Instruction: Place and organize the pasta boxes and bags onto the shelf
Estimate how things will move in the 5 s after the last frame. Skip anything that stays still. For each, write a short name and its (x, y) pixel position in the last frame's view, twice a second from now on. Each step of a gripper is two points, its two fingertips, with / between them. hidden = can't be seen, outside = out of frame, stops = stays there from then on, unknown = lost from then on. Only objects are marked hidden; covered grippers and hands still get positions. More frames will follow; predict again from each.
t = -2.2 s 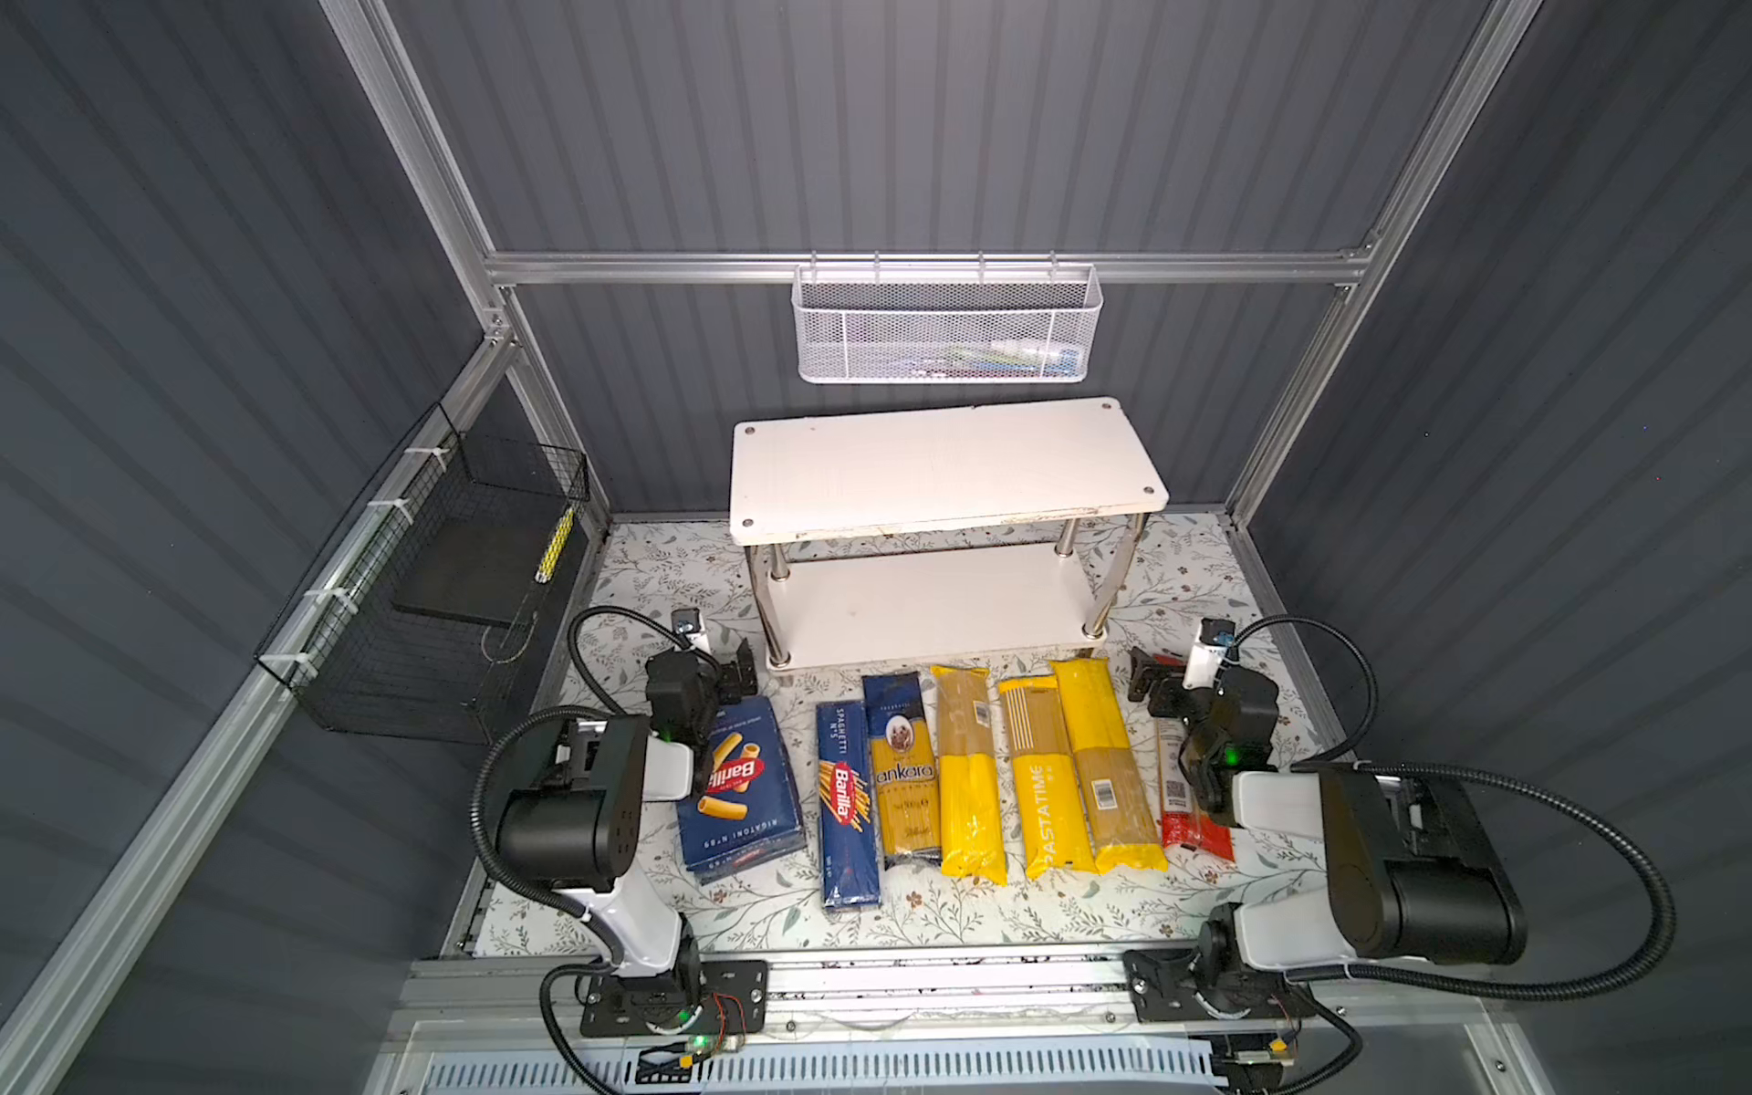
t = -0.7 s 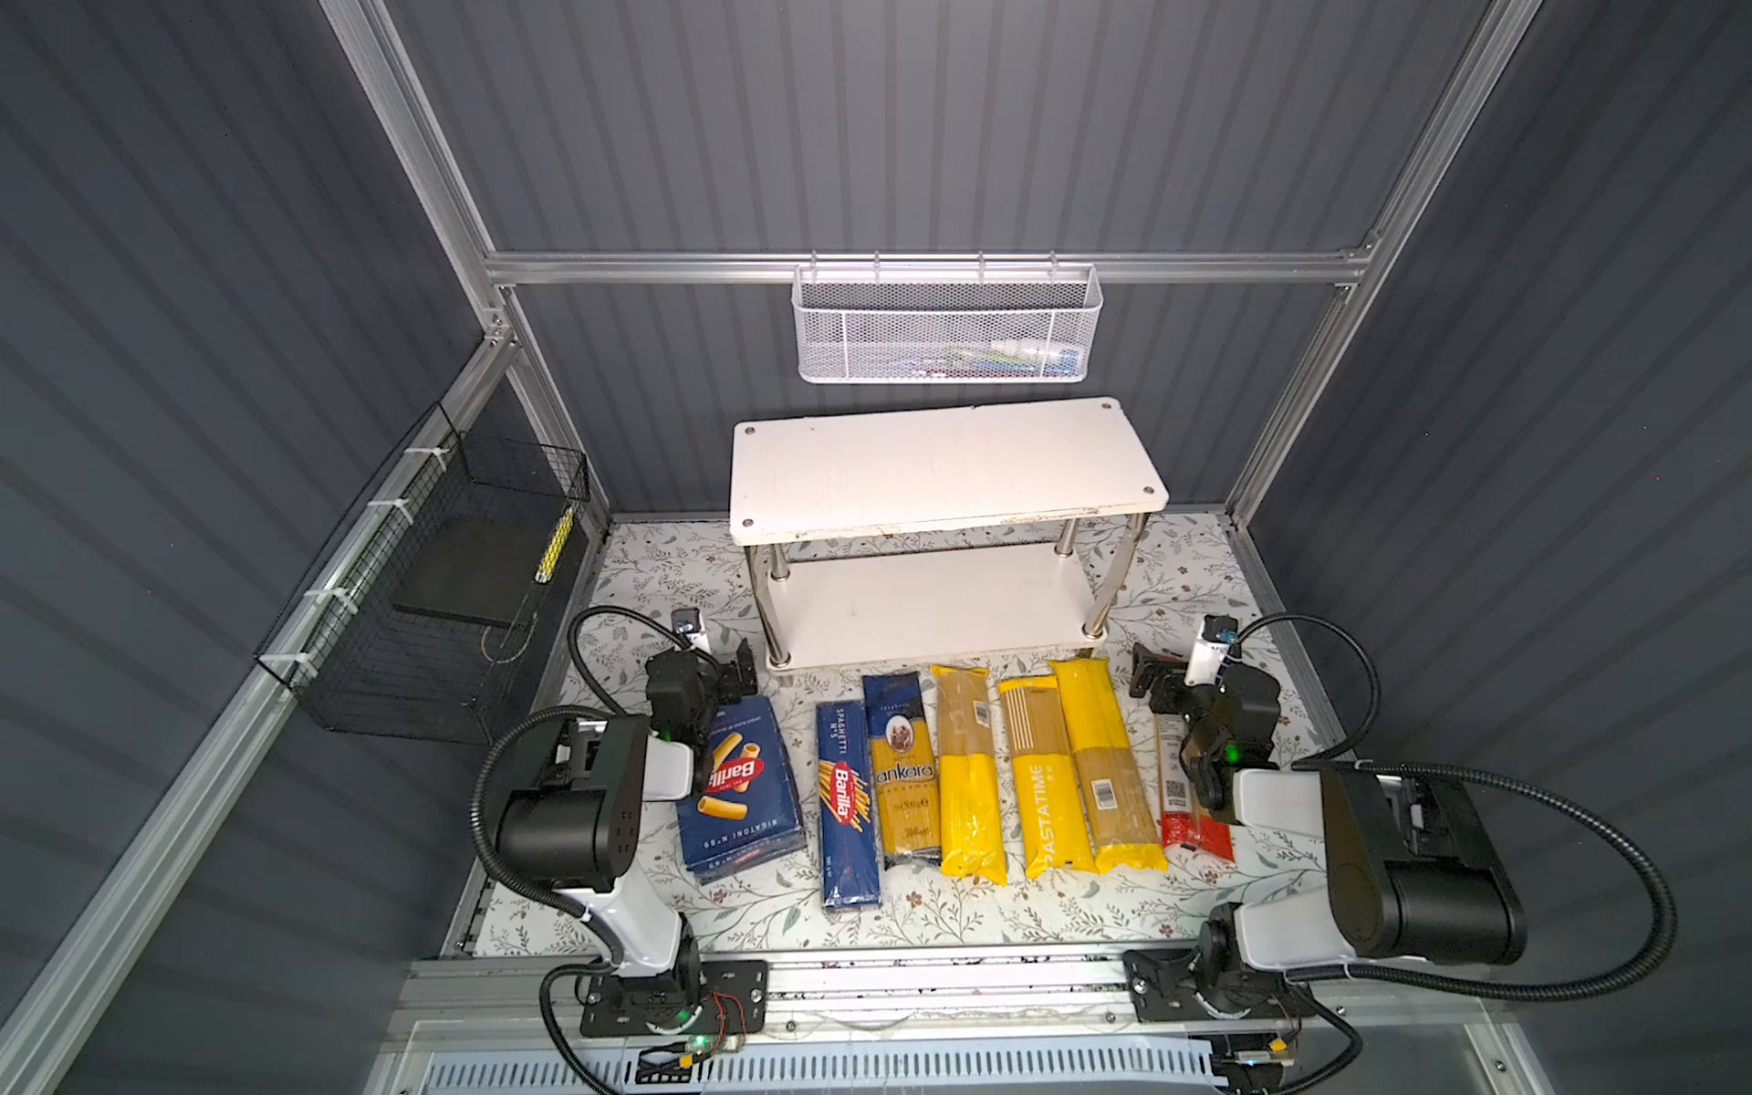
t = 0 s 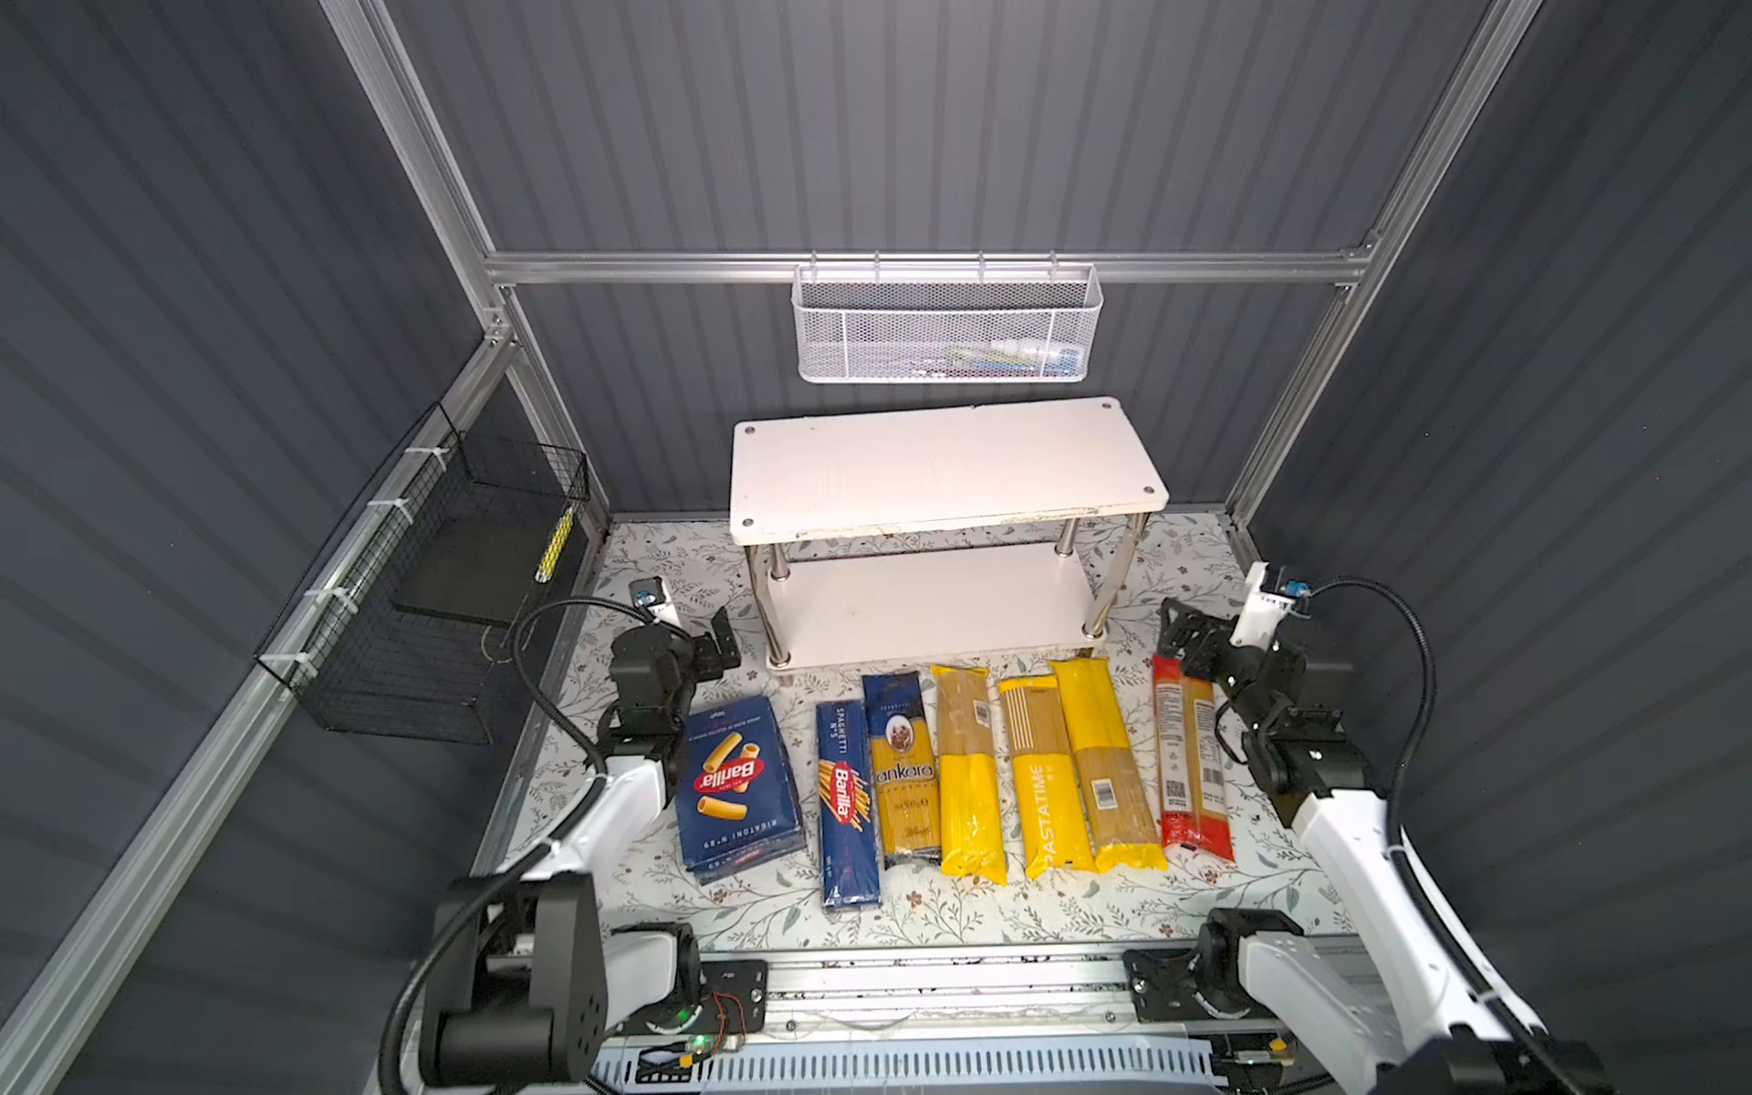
robot's left gripper: (653, 624)/(724, 612) (721, 679)/(787, 679) (738, 681)/(801, 687) stops
robot's right gripper: (1165, 603)/(1230, 620) (1079, 727)/(1139, 736) (1046, 760)/(1109, 760) (1036, 769)/(1100, 768) (1025, 780)/(1089, 782) (1017, 780)/(1081, 780) (1010, 779)/(1074, 777) (1015, 790)/(1080, 787) (1010, 786)/(1075, 782) (1010, 781)/(1062, 778) (1021, 778)/(1055, 777)

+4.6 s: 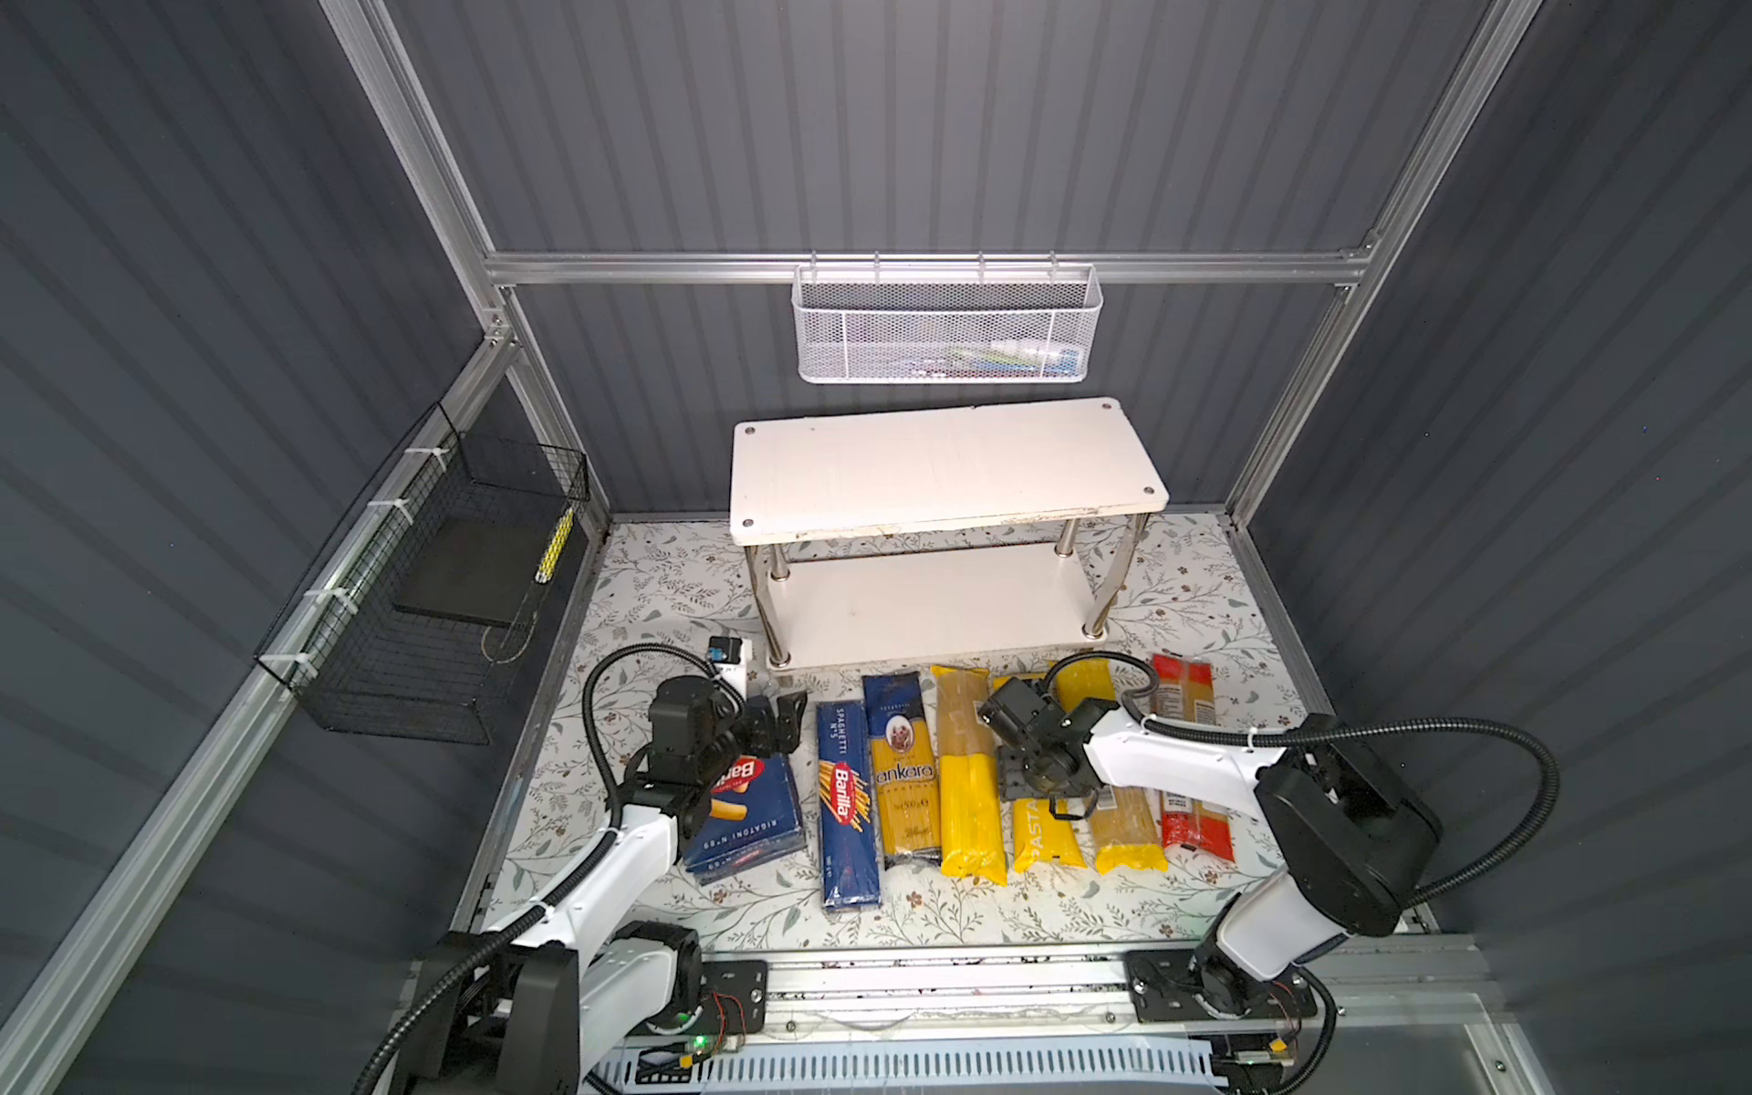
yellow Pastatime spaghetti bag: (1035, 772) (1038, 769) (1044, 774) (1051, 774) (1069, 751) (1105, 710) (1154, 684) (1181, 613) (1180, 537) (1169, 460) (1157, 427)
robot's right gripper: (1011, 780)/(1059, 777) (1023, 778)/(1054, 776) (1032, 783)/(1060, 782) (1035, 779)/(1059, 779) (1057, 751)/(1079, 754) (1089, 711)/(1111, 714) (1138, 691)/(1161, 693) (1161, 622)/(1186, 623) (1162, 545)/(1186, 547) (1151, 472)/(1174, 474) (1135, 433)/(1157, 435)

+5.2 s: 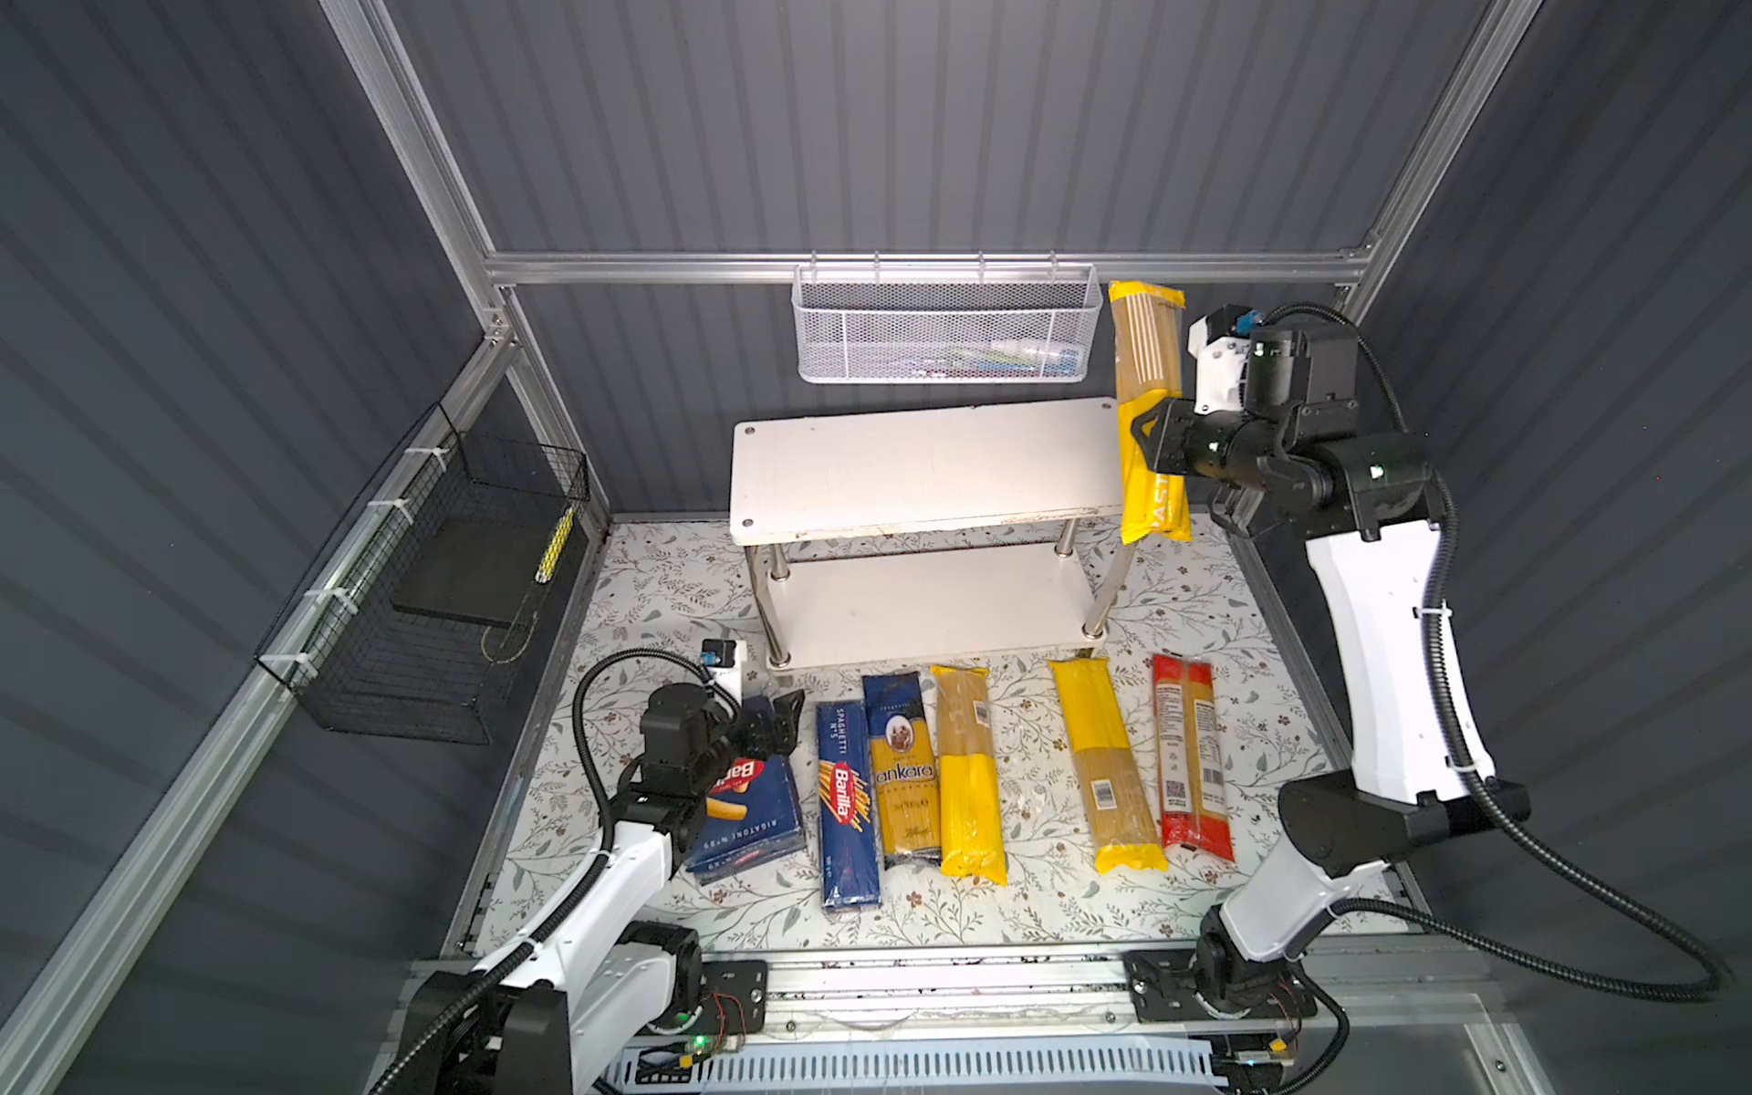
yellow Pastatime spaghetti bag: (1152, 413) (1131, 419) (1131, 419) (1132, 417) (1132, 422) (1123, 448) stops
robot's right gripper: (1133, 425)/(1154, 428) (1112, 427)/(1132, 430) (1114, 428)/(1134, 431) (1113, 424)/(1133, 428) (1114, 423)/(1135, 428) (1106, 405)/(1140, 416) (1127, 400)/(1170, 410) (1127, 539)/(1167, 545) (1108, 551)/(1145, 560) (1087, 529)/(1126, 537) (1091, 602)/(1136, 596)

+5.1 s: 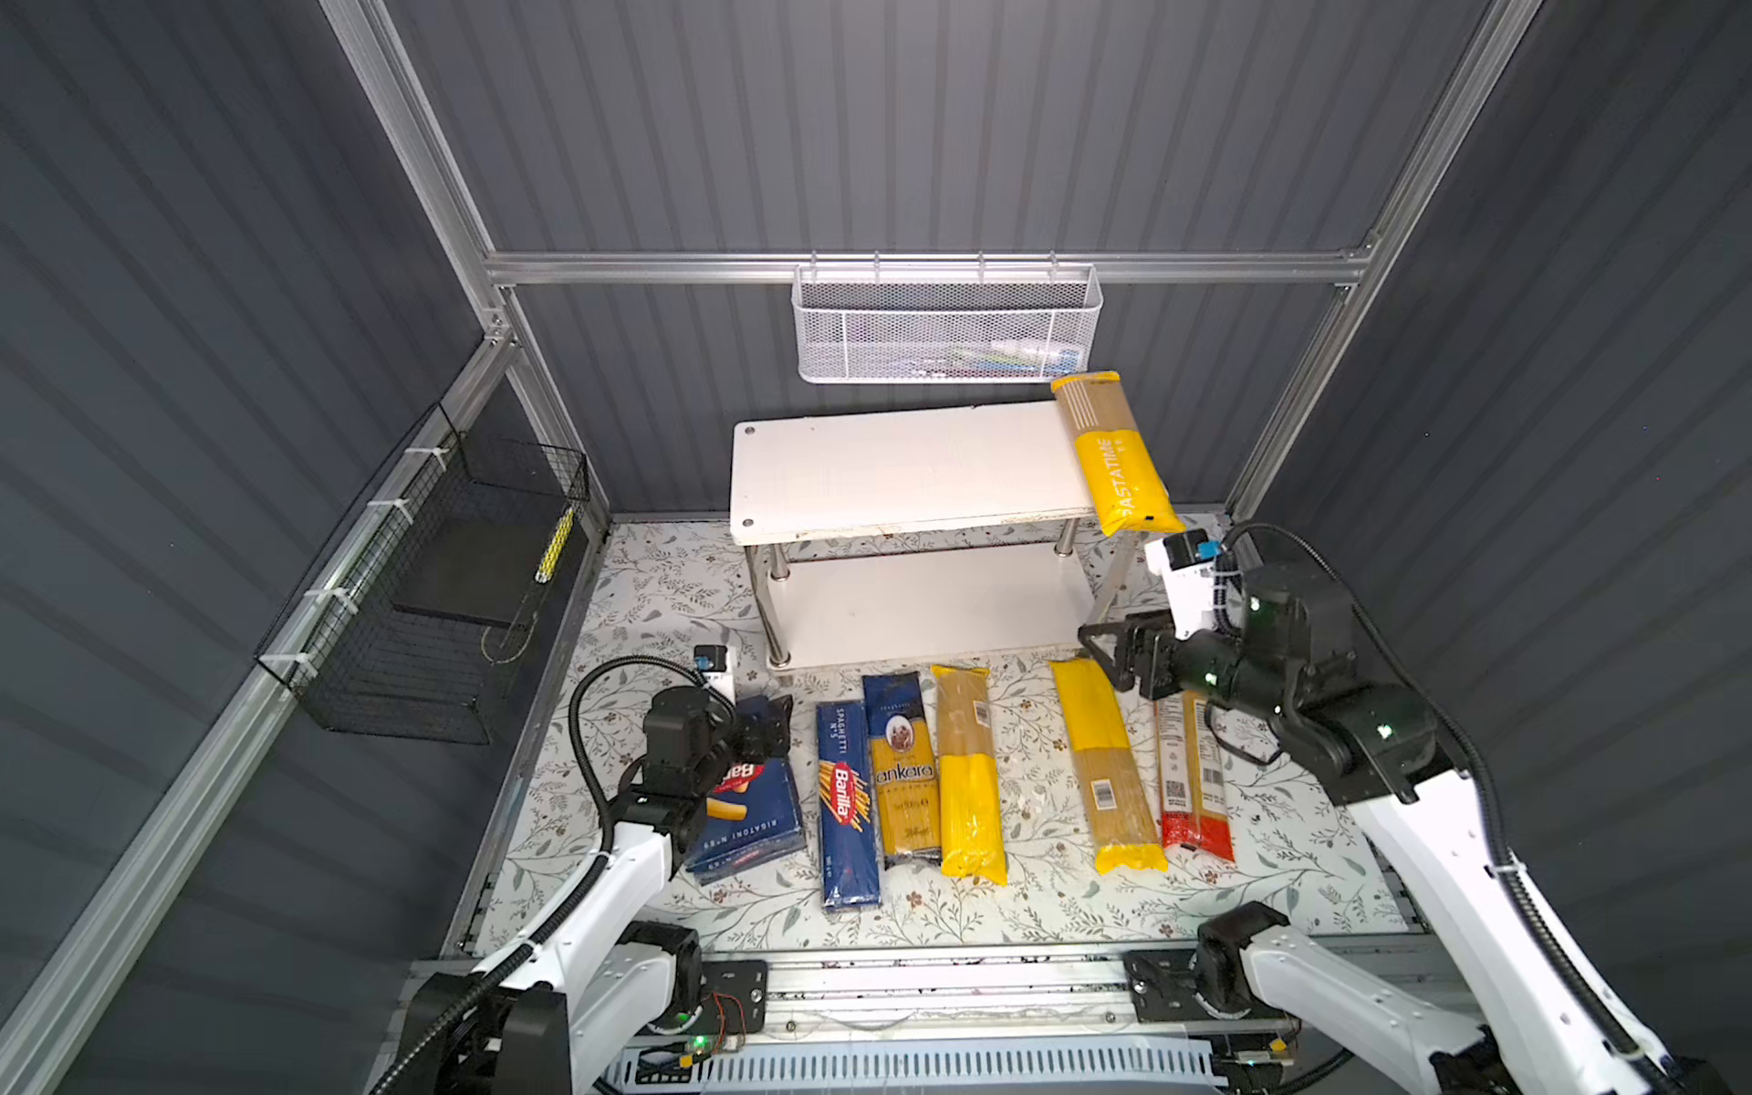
yellow spaghetti bag with barcode: (1106, 764) (1106, 764) (1106, 764) (1106, 764) (1106, 764) (1105, 764) (1097, 765) (1068, 769) stops
robot's right gripper: (1080, 632)/(1124, 621) (1059, 727)/(1108, 731) (1071, 745)/(1130, 759) (1091, 747)/(1157, 767) (1084, 750)/(1151, 768) (1068, 729)/(1131, 747) (1051, 732)/(1110, 746) (1052, 724)/(1114, 739) (1038, 702)/(1099, 715) (1003, 712)/(1063, 715) (1020, 732)/(1085, 731)

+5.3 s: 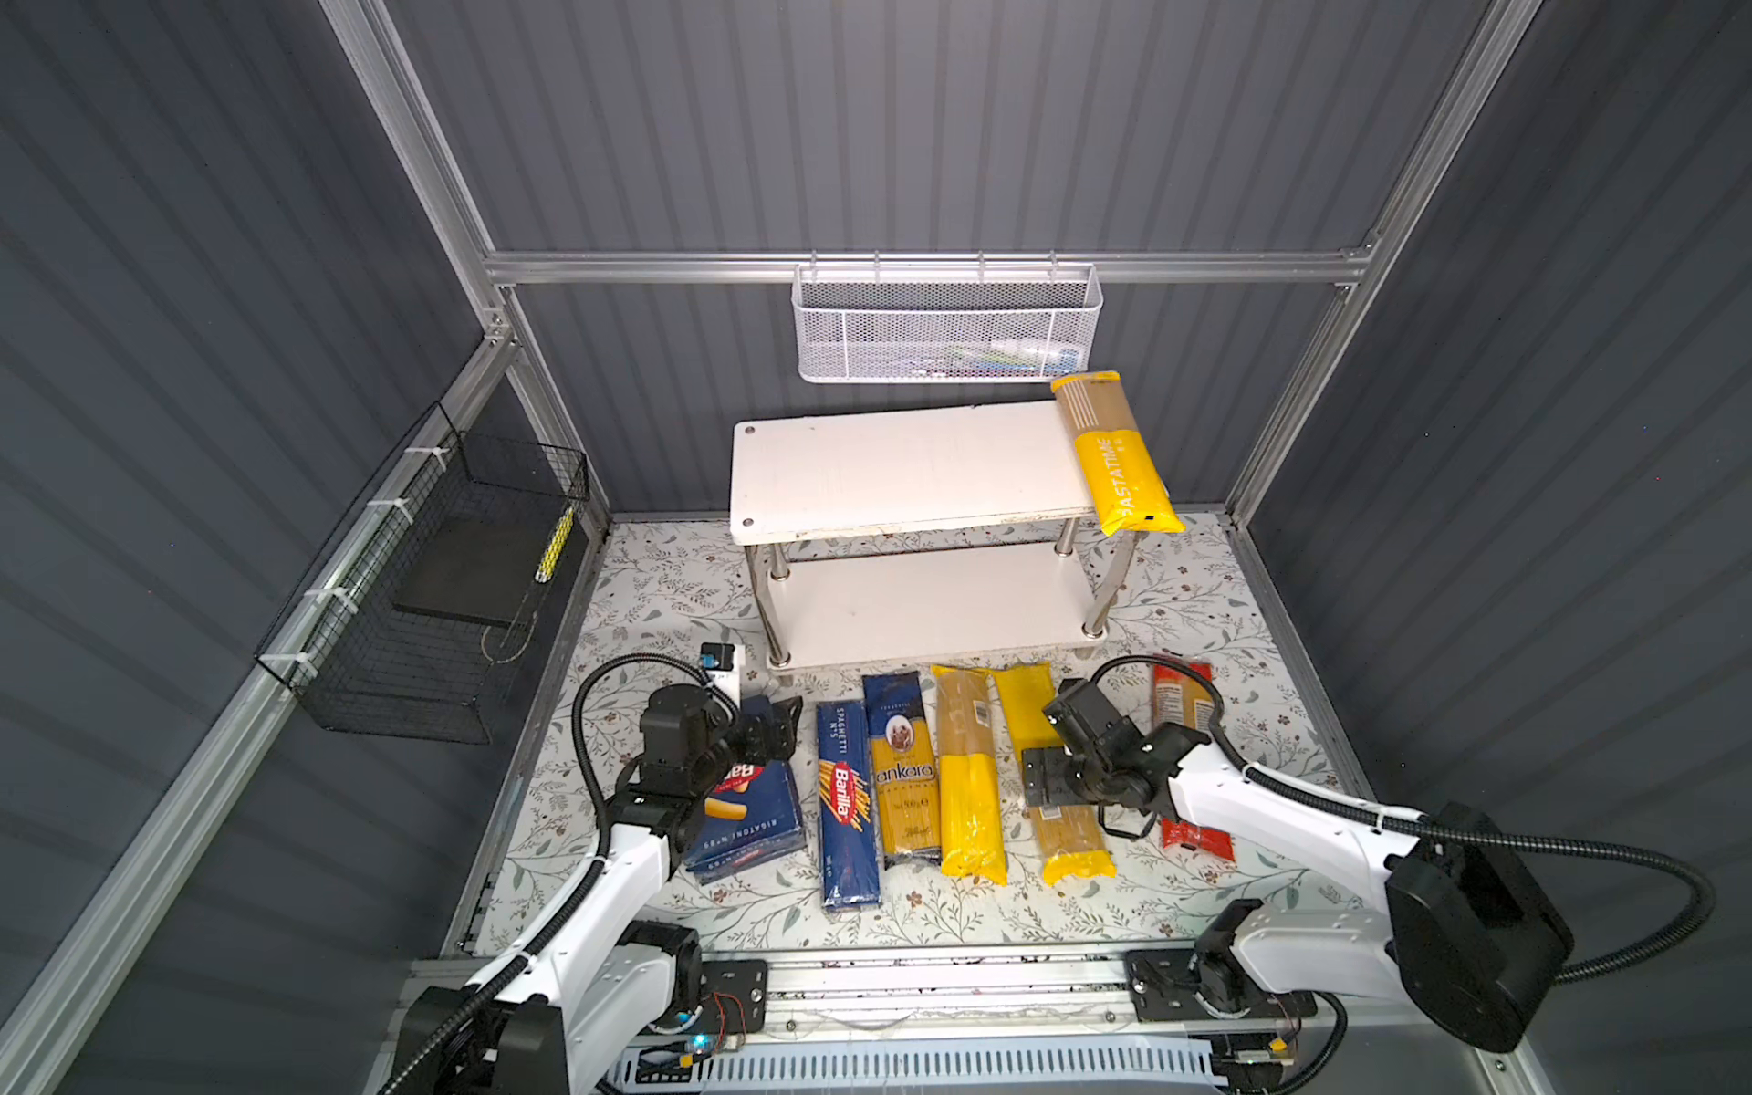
yellow spaghetti bag with barcode: (1051, 772) (1051, 772) (1051, 772) (1048, 771) (1047, 770) (1051, 777) (1057, 783) (1065, 785) (1072, 776) (1069, 735) (1066, 694)
robot's right gripper: (1027, 778)/(1095, 776) (1022, 788)/(1089, 786) (1012, 777)/(1078, 774) (1017, 771)/(1068, 769) (1024, 770)/(1056, 769) (1032, 774)/(1055, 774) (1041, 782)/(1061, 783) (1051, 788)/(1068, 789) (1059, 779)/(1074, 780) (1052, 735)/(1067, 734) (1053, 697)/(1068, 694)

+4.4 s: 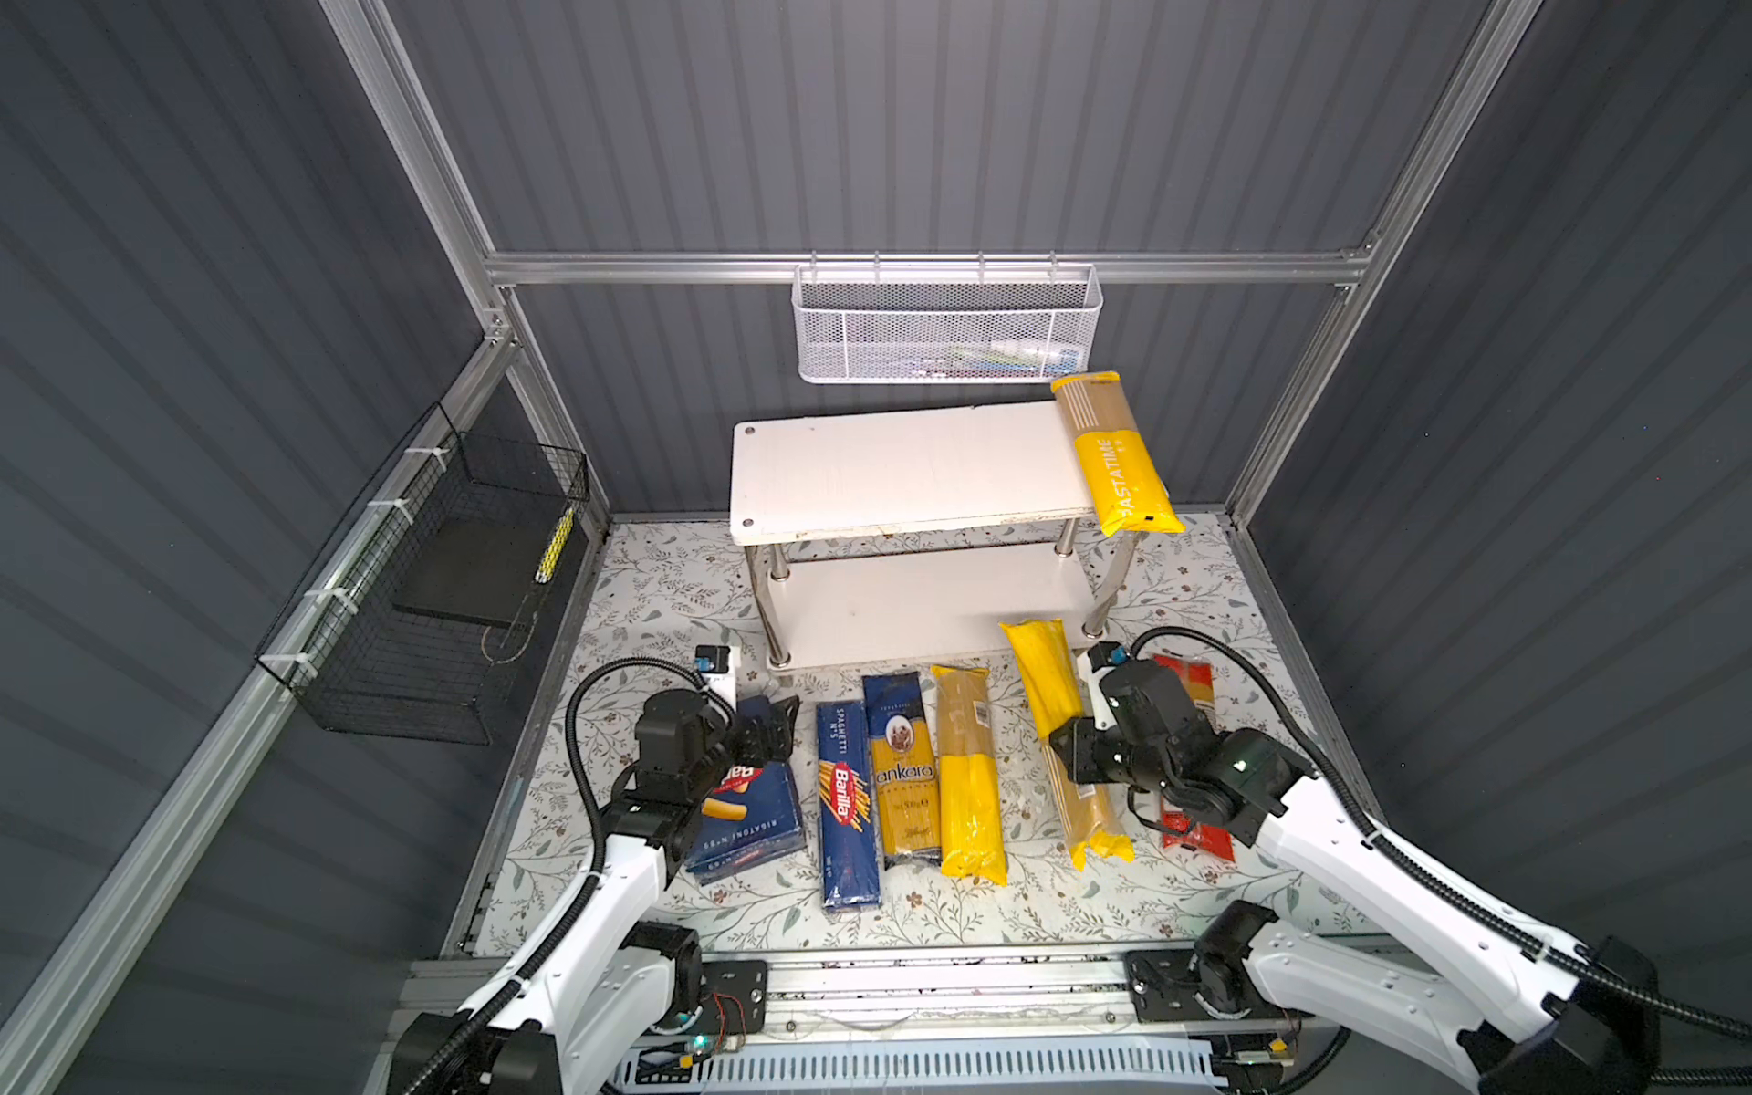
yellow spaghetti bag with barcode: (1070, 742) (1065, 706) (1070, 646) (1059, 568) (1054, 499) (1053, 442) (1047, 437) (1048, 438) (1045, 448) (1040, 461) (1038, 468)
robot's right gripper: (1053, 738)/(1069, 738) (1053, 705)/(1067, 703) (1055, 649)/(1071, 647) (1038, 572)/(1056, 570) (1039, 505)/(1056, 505) (1035, 446)/(1053, 448) (1028, 442)/(1045, 443) (1033, 440)/(1049, 443) (1035, 433)/(1052, 437) (1028, 412)/(1056, 419) (1081, 448)/(1112, 452)

